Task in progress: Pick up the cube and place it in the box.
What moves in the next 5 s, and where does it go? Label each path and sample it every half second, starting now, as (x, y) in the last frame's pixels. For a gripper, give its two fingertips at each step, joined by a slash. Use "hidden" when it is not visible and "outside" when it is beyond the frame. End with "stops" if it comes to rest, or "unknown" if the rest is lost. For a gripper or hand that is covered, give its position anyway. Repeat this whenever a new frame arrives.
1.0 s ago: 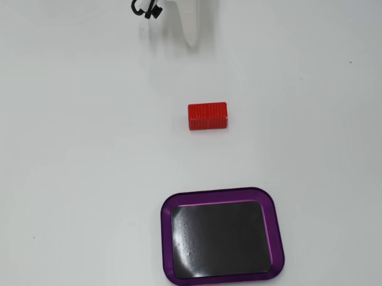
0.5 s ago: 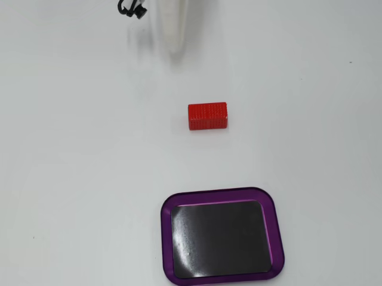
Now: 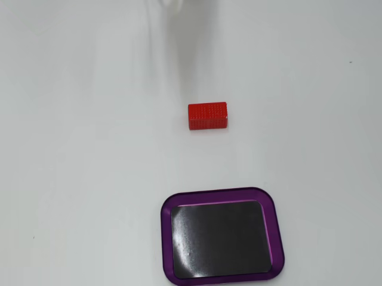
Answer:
red block: (208, 116) (208, 116) (208, 116) (209, 115) (214, 122) (233, 166) (234, 221) (240, 231) (247, 262) stops
white robot gripper: (167, 5)/(177, 12) (192, 73)/(195, 60) (217, 142)/(213, 108) (214, 137)/(212, 110) (219, 139)/(215, 119) (243, 181)/(229, 164) (242, 238)/(228, 215) (247, 238)/(232, 216) (243, 233)/(229, 215) outside outside

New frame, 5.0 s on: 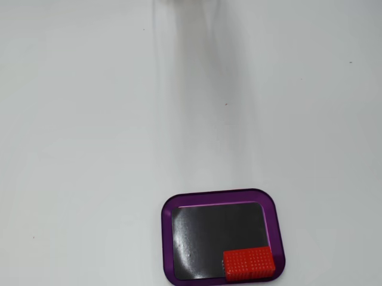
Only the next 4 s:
white robot gripper: outside outside (179, 58)/(180, 55) (179, 53)/(179, 50) (181, 47)/(181, 44) stops

